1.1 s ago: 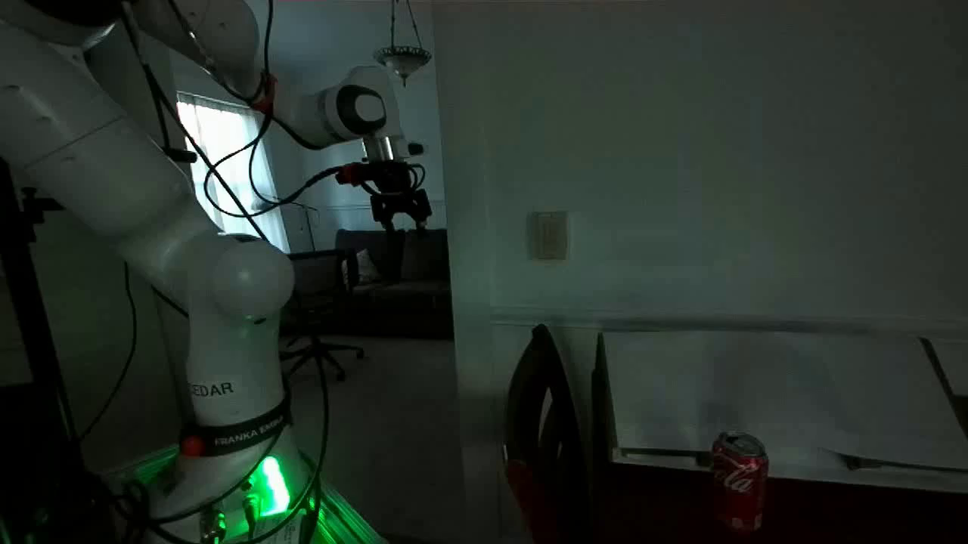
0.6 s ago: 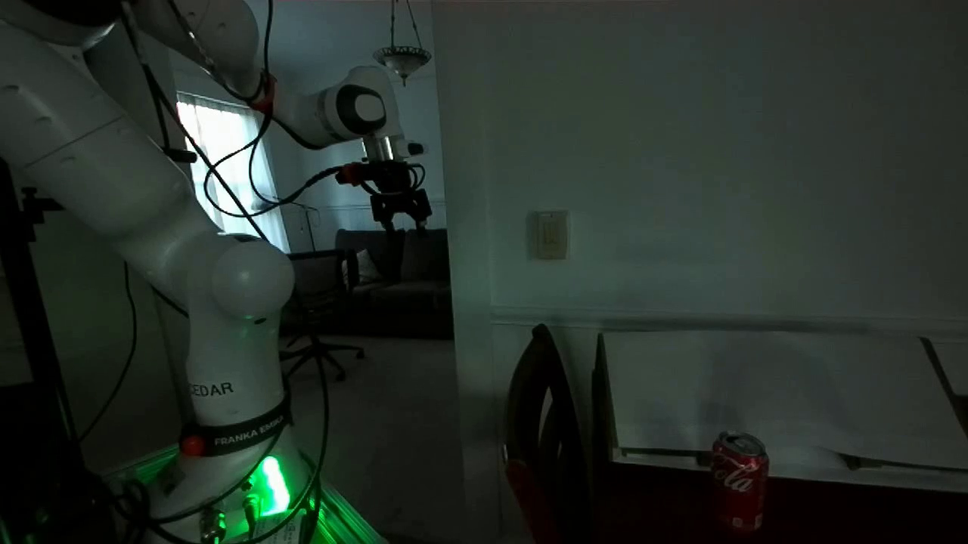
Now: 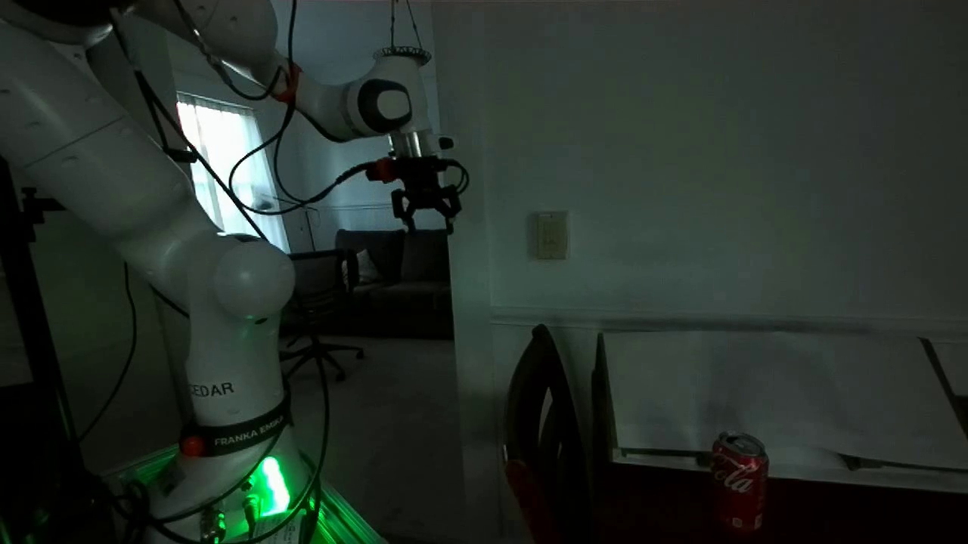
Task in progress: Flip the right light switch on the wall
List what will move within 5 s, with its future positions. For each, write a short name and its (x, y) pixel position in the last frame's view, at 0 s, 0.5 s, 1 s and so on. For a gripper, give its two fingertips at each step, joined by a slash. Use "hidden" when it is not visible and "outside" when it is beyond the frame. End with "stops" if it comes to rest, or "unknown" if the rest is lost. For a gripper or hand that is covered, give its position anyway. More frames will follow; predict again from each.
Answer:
gripper: (450, 233)/(415, 234) (501, 248)/(461, 244) (515, 253)/(479, 235) (518, 255)/(484, 235) (518, 248)/(493, 220) (529, 245)/(516, 211) (539, 250)/(532, 216) (540, 250)/(534, 216) stops

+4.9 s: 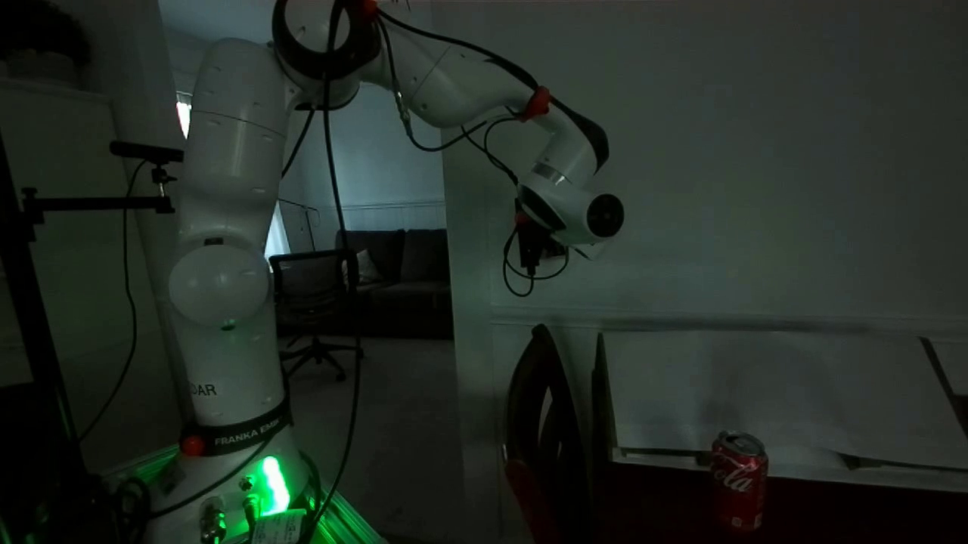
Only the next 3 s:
gripper: (542, 246)/(539, 211) (542, 244)/(540, 209) (540, 236)/(538, 200) (540, 235)/(536, 200) (536, 243)/(531, 208) (528, 253)/(513, 222) (504, 225)/(479, 209)

